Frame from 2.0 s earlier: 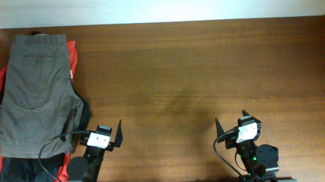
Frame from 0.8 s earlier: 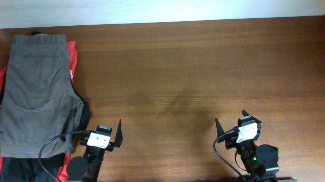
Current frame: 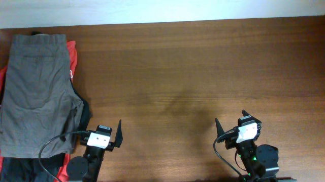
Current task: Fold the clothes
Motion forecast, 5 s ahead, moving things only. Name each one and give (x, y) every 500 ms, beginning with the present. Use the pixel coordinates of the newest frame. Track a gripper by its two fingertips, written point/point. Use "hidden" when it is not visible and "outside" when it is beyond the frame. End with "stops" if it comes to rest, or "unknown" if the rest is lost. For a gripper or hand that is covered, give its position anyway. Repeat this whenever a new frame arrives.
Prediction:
robot's left gripper: (92, 114)/(119, 120) (92, 114)/(119, 120) (92, 114)/(119, 120) (92, 114)/(119, 120) (92, 114)/(119, 120) (93, 113)/(121, 120) (94, 82)/(121, 89) (104, 60)/(128, 68) (75, 40)/(101, 42) (48, 53)/(72, 50) (58, 64)/(71, 63)
robot's right gripper: (217, 119)/(242, 111) (217, 119)/(242, 111) (217, 119)/(242, 111) (217, 119)/(242, 111) (217, 119)/(242, 111) (211, 121)/(234, 110) (213, 110)/(238, 99) (196, 85)/(215, 80) (195, 89)/(214, 86) (198, 90)/(218, 88) (200, 90)/(219, 88)

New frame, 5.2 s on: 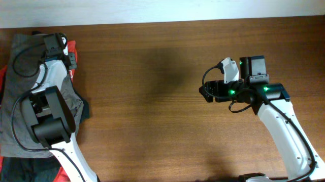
grey shorts: (39, 98) (84, 90) (130, 92) (175, 96) (175, 96) (175, 96) (175, 96) (175, 96) (192, 85) (195, 86) (195, 86)
robot's left gripper: (64, 63)/(64, 63) (98, 34)/(98, 34) (195, 79)/(195, 79) (221, 97)/(235, 112) (156, 50)/(176, 53) (127, 56)/(144, 55) (122, 73)/(138, 71) (129, 75)/(129, 75) (119, 45)/(119, 45) (145, 68)/(153, 74) (157, 65)/(165, 75)
robot's right gripper: (200, 90)/(219, 88) (214, 77)/(231, 77) (259, 69)/(277, 76) (282, 67)/(300, 77) (263, 60)/(282, 64) (233, 57)/(248, 58) (221, 58)/(233, 58) (225, 62)/(225, 62) (249, 37)/(250, 37) (252, 41)/(252, 41) (251, 44)/(251, 44)

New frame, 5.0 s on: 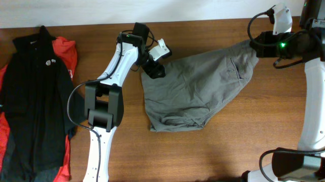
grey shorts: (195, 86) (190, 75) (186, 64) (185, 59) (188, 66) (186, 92) (191, 105) (195, 90) (193, 86) (192, 83) (192, 83)
robot's left gripper: (157, 65)/(165, 75) (148, 52)/(148, 52) (117, 10)/(117, 10) (111, 22)/(111, 22) (106, 17)/(106, 17) (56, 53)/(56, 53) (102, 30)/(102, 30) (139, 25)/(139, 25) (140, 10)/(144, 11) (126, 26)/(147, 32) (129, 44)/(153, 55)
robot's right gripper: (251, 44)/(251, 44) (252, 44)/(253, 44) (266, 34)/(267, 34) (283, 39)/(283, 39) (287, 45)/(287, 45) (316, 113)/(316, 113) (292, 67)/(293, 67) (249, 43)/(249, 44) (238, 25)/(241, 25) (229, 35)/(248, 39) (252, 45)/(281, 50)

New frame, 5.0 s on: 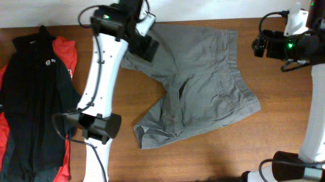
grey shorts: (192, 83) (192, 83) (192, 83) (190, 83) (186, 83) (185, 83) (185, 83) (185, 83) (185, 83) (183, 79) (180, 77)
robot's left gripper: (129, 44)/(153, 55) (160, 79)/(179, 95) (173, 110)/(185, 124) (156, 108)/(156, 108) (111, 72)/(131, 78) (110, 72)/(132, 72) (102, 81)/(129, 76) (130, 117)/(154, 113) (139, 137)/(161, 134) (144, 136)/(144, 136) (127, 119)/(127, 119)
robot's right gripper: (252, 45)/(281, 50) (286, 48)/(315, 59) (296, 50)/(322, 65) (294, 51)/(319, 65) (292, 51)/(318, 65) (285, 58)/(309, 70) (283, 82)/(304, 97) (259, 109)/(274, 124) (254, 105)/(268, 117) (249, 105)/(264, 117) (242, 109)/(254, 120)

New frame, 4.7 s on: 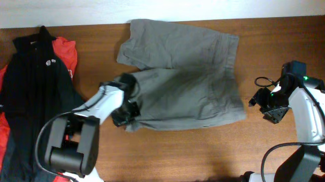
grey shorts: (181, 77) (179, 76) (179, 77) (180, 80) (183, 83) (184, 78) (188, 73) (192, 70) stops
robot's left gripper: (132, 125)/(132, 125) (127, 119)/(127, 119) (129, 119)/(129, 119) (128, 121)/(128, 121) (123, 121)/(123, 121) (120, 93)/(120, 93) (135, 49)/(135, 49) (147, 36)/(148, 36) (133, 38)/(155, 37) (146, 56)/(164, 58) (148, 65)/(148, 65)
robot's right gripper: (250, 105)/(263, 117) (231, 109)/(242, 119) (220, 114)/(232, 124) (227, 126)/(227, 126) (239, 133)/(239, 133) (242, 118)/(242, 118) (238, 92)/(238, 92) (246, 80)/(246, 80) (240, 78)/(256, 89) (236, 74)/(236, 74) (210, 75)/(210, 75)

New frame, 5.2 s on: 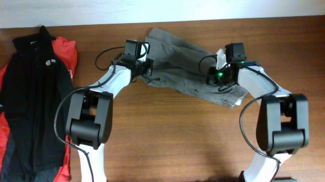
robot's left gripper: (147, 65)/(147, 65) (147, 66)/(147, 66) (147, 66)/(147, 66) (147, 66)/(147, 66) (147, 67)/(147, 67) (147, 66)/(147, 66) (154, 48)/(154, 48) (145, 53)/(158, 59) (151, 45)/(154, 47) (165, 61)/(165, 61) (164, 53)/(164, 53)
robot's right gripper: (207, 79)/(207, 79) (217, 52)/(217, 52) (199, 52)/(199, 52) (177, 72)/(177, 72) (191, 57)/(191, 57) (222, 36)/(222, 36) (214, 70)/(214, 70) (211, 87)/(211, 88) stops

